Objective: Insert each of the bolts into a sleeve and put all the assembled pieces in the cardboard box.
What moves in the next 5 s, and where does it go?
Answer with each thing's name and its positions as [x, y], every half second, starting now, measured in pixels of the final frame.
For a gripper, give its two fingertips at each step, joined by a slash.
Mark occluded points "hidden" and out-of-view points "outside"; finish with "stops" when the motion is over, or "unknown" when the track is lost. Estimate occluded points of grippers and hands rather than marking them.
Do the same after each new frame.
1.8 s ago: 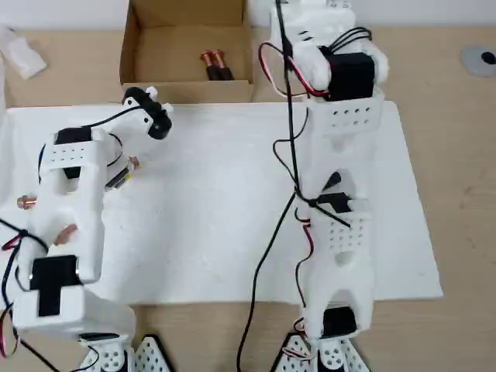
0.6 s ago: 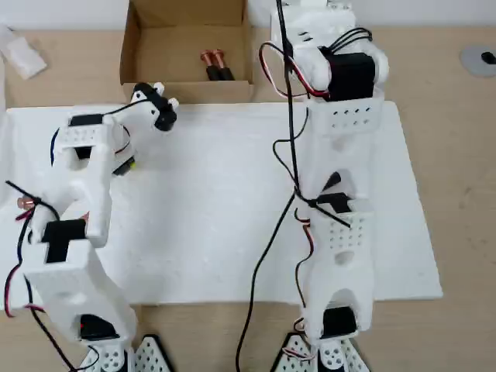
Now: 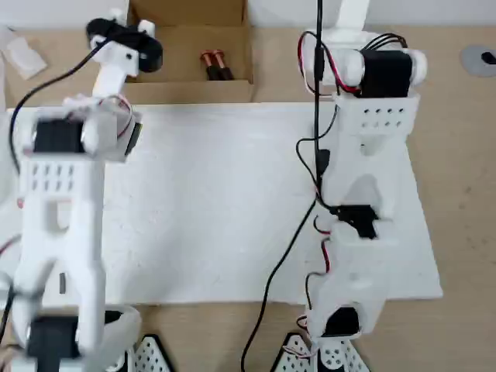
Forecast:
copper bolt: hidden [99, 129] [121, 149] [121, 149] [121, 150] [122, 153] [122, 154] [122, 154] [122, 154] [111, 140] [118, 130]
black sleeve: [325, 160] [323, 168] hidden [317, 170] [316, 172] [315, 173] [315, 173] [315, 172] [312, 170] [300, 91] [289, 82]
black sleeve: [330, 181] [327, 181] hidden hidden hidden [314, 184] [313, 184] [313, 183] [309, 188] [312, 187] hidden
left gripper: [116, 124]/[130, 126] [92, 126]/[107, 124] [114, 146]/[129, 144] [114, 146]/[129, 144] [114, 148]/[129, 146] [115, 150]/[130, 149] [115, 151]/[130, 150] [115, 152]/[130, 150] [115, 152]/[130, 150] [103, 138]/[119, 135] [106, 129]/[124, 125]
right gripper: [325, 105]/[350, 101] [304, 154]/[341, 153] [300, 168]/[336, 164] [301, 166]/[336, 163] [302, 169]/[334, 165] [303, 173]/[331, 168] [305, 174]/[328, 168] [307, 172]/[327, 168] [305, 170]/[321, 166] [294, 97]/[310, 91] [282, 89]/[298, 82]

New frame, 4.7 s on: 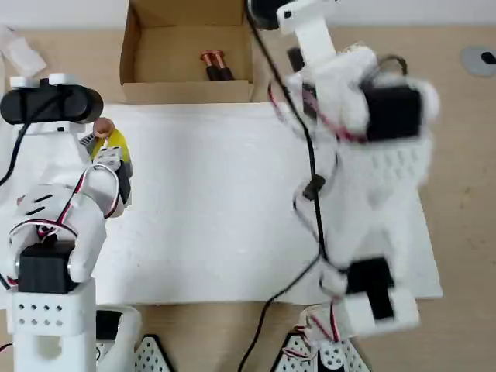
copper bolt: [107, 135] [126, 127] [144, 120] [181, 121] [190, 122] [188, 122] [184, 138] [183, 149] [184, 151] [192, 160] [202, 162]
black sleeve: [296, 60] [284, 96] [271, 133] [250, 164] [233, 178] [218, 187] [213, 190] [212, 191] [212, 191] [212, 191] [216, 188]
left gripper: [98, 133]/[115, 129] [111, 126]/[130, 122] [124, 120]/[145, 114] [158, 120]/[181, 115] [166, 122]/[190, 117] [164, 124]/[188, 118] [164, 136]/[187, 134] [165, 145]/[187, 145] [165, 146]/[188, 145] [173, 152]/[195, 151] [184, 154]/[205, 154]
right gripper: [290, 68]/[306, 61] [277, 103]/[293, 96] [264, 138]/[280, 132] [242, 168]/[259, 158] [224, 183]/[241, 172] [209, 193]/[226, 180] [204, 196]/[221, 183] [203, 196]/[220, 183] [203, 197]/[220, 184] [203, 197]/[220, 184] [208, 195]/[222, 179]

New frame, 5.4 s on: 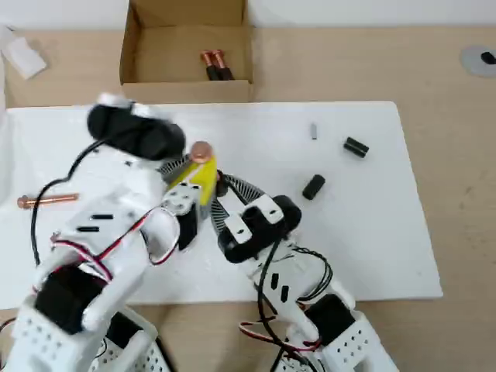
copper bolt: [209, 164] [209, 164] [219, 184] [240, 131] hidden hidden hidden hidden hidden hidden hidden
black sleeve: [220, 184] [220, 184] [222, 188] [241, 137] hidden hidden hidden hidden hidden hidden [233, 63]
left gripper: [192, 155]/[213, 156] [192, 154]/[213, 156] [194, 160]/[231, 166] [140, 129]/[153, 132] [127, 136]/[137, 139] [126, 139]/[137, 141] [114, 142]/[125, 144] [52, 158]/[66, 156] [26, 169]/[41, 172] [25, 177]/[38, 191] [24, 184]/[35, 210]
right gripper: [212, 194]/[224, 175] [212, 194]/[224, 175] [214, 196]/[230, 177] [231, 142]/[250, 130] [220, 60]/[237, 53] [220, 52]/[236, 46] [223, 62]/[239, 57] [224, 64]/[240, 59] [225, 65]/[242, 61] stops

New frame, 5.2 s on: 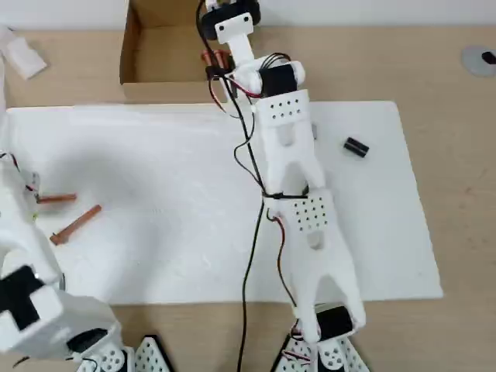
copper bolt: [47, 200] [50, 180] [53, 174] [54, 175] [52, 182] [53, 182] [53, 171] [77, 165] [104, 166] [121, 169] [120, 167]
left gripper: [23, 187]/[34, 217] [29, 172]/[42, 207] [31, 163]/[45, 192] [26, 160]/[38, 174] [30, 167]/[45, 171] [35, 171]/[46, 180] [38, 160]/[48, 167] [69, 144]/[82, 143] [98, 151]/[113, 148] [117, 169]/[131, 168] [115, 168]/[129, 167]
right gripper: [227, 68]/[244, 64] [227, 68]/[244, 64] [227, 68]/[244, 64] [227, 68]/[244, 64] [227, 69]/[245, 65] [227, 70]/[246, 66] [233, 70]/[253, 66] [279, 102]/[305, 101] [298, 134]/[328, 137] [296, 160]/[326, 166] [301, 174]/[329, 184]

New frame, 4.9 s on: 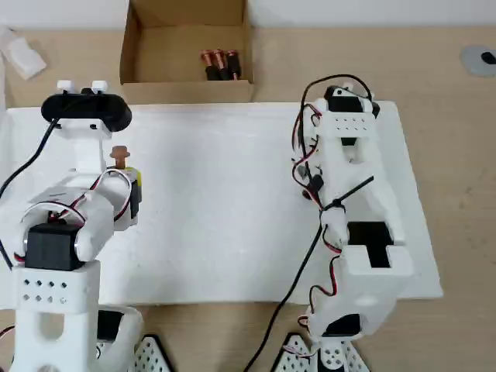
copper bolt: [120, 167] [120, 167] [121, 169] [121, 172] [119, 168] [89, 146] [88, 165] [108, 133] [136, 142] [164, 152] [192, 162]
black sleeve: [313, 187] [312, 187] [314, 188] [316, 190] [317, 189] hidden hidden hidden hidden hidden [211, 200]
left gripper: [115, 168]/[129, 167] [115, 168]/[129, 167] [115, 171]/[130, 171] [115, 174]/[130, 174] [114, 170]/[128, 169] [83, 149]/[100, 146] [81, 166]/[99, 161] [97, 130]/[118, 123] [124, 138]/[145, 133] [151, 146]/[172, 143] [177, 154]/[198, 153]
right gripper: [301, 172]/[329, 181] [301, 182]/[329, 193] [304, 184]/[327, 194] [308, 185]/[325, 195] [308, 185]/[325, 193] [301, 105]/[318, 105] [325, 109]/[344, 105] [297, 164]/[315, 159] [265, 179]/[282, 169] [233, 194]/[249, 178] [201, 209]/[216, 188]

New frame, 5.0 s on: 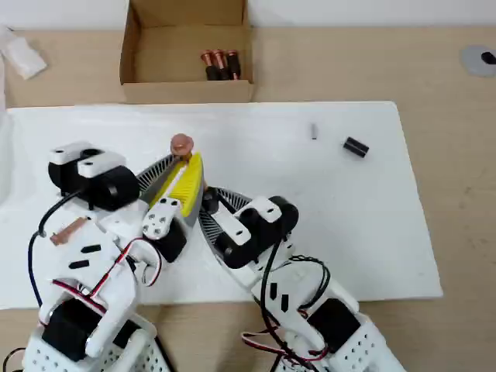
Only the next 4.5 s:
copper bolt: [192, 162] [201, 165] [201, 170] hidden hidden hidden hidden hidden hidden [153, 77]
black sleeve: [211, 200] [212, 202] [213, 203] [214, 205] hidden hidden [201, 30] [203, 44] hidden hidden
left gripper: [177, 154]/[198, 153] [189, 158]/[208, 159] [187, 165]/[211, 167] [184, 170]/[219, 176] [133, 158]/[154, 160] [91, 150]/[99, 150] [89, 156]/[97, 156] [93, 162]/[100, 162] [95, 165]/[105, 164] [60, 176]/[73, 172]
right gripper: [201, 209]/[216, 188] [203, 211]/[217, 188] [203, 212]/[218, 190] [204, 215]/[221, 191] [209, 142]/[226, 127] [209, 68]/[226, 61] [199, 38]/[215, 31] [198, 51]/[214, 45] [200, 64]/[230, 54] [208, 66]/[250, 52]

